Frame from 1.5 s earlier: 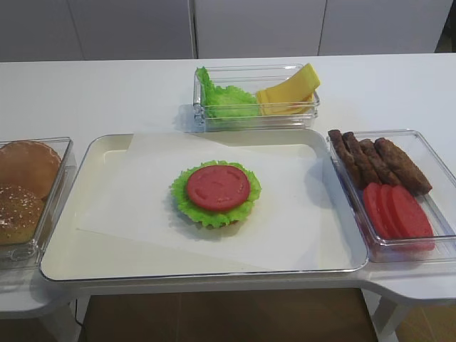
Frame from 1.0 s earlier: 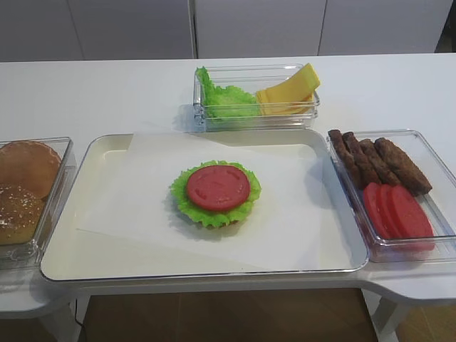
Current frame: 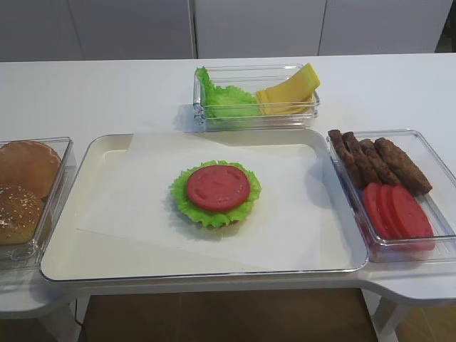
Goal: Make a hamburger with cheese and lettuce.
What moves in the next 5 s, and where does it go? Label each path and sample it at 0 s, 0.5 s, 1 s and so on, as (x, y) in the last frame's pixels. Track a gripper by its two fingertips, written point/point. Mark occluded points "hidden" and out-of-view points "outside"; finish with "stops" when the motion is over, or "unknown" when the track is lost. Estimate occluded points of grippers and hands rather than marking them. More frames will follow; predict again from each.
black robot gripper: outside outside outside outside (328, 85)/(371, 80) (312, 125)/(350, 113) (314, 146)/(347, 137) (316, 146)/(349, 136) (318, 147)/(351, 136) (321, 148)/(348, 139) (330, 144)/(341, 140)

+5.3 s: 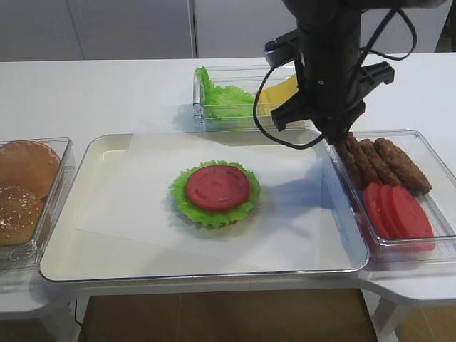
brown meat patty: (347, 160) (348, 158) (348, 147) (349, 136) (350, 125) (324, 127) (299, 130) (250, 139) (236, 149) (236, 156) (235, 158)
black robot gripper: (331, 144)/(341, 140) (331, 143)/(342, 139) (334, 127)/(344, 125) (336, 112)/(346, 110) (338, 97)/(348, 95) (311, 101)/(322, 99) (285, 106)/(295, 102) (234, 120)/(243, 115) (218, 132)/(227, 127) (217, 141)/(226, 136) (215, 144)/(224, 140)

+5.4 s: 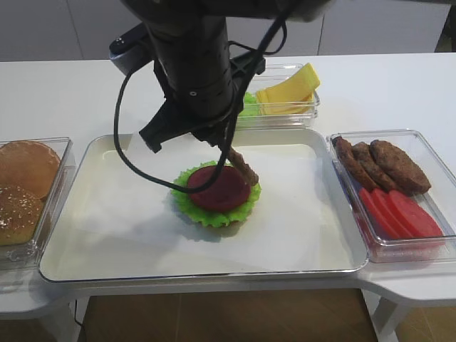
brown meat patty: (234, 159) (232, 162) (230, 165) (227, 170) (217, 181) (212, 187) stops
black robot gripper: (213, 145)/(222, 141) (210, 149)/(220, 144) (207, 155)/(218, 147) (201, 163)/(217, 151) (199, 166)/(217, 152) (203, 163)/(222, 148) (258, 127)/(284, 115) (362, 88)/(390, 80) (427, 67)/(455, 61) outside outside

